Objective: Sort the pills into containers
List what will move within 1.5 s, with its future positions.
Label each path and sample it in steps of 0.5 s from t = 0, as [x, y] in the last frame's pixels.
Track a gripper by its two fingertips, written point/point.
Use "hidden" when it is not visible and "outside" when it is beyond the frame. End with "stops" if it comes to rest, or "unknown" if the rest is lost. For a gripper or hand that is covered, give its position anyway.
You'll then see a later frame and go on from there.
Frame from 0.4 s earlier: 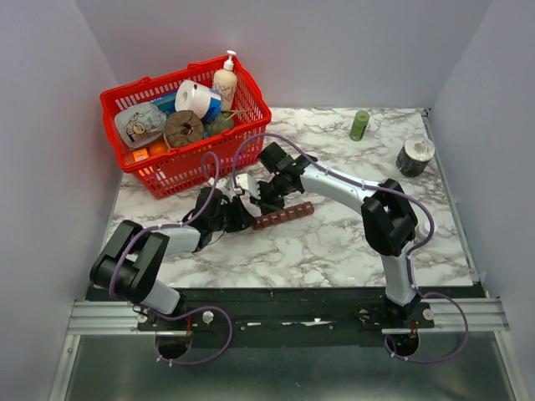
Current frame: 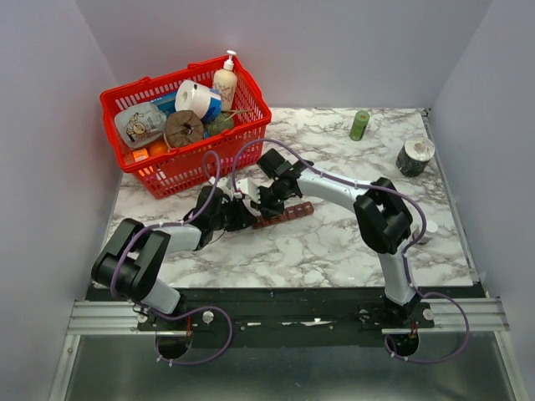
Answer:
robot's left gripper: [249, 220]/[256, 219] [247, 216]/[257, 214] [226, 189]/[247, 193] [190, 164]/[218, 171]
robot's right gripper: [264, 219]/[264, 219] [272, 215]/[271, 206] [314, 184]/[324, 159] [361, 133]/[393, 124]

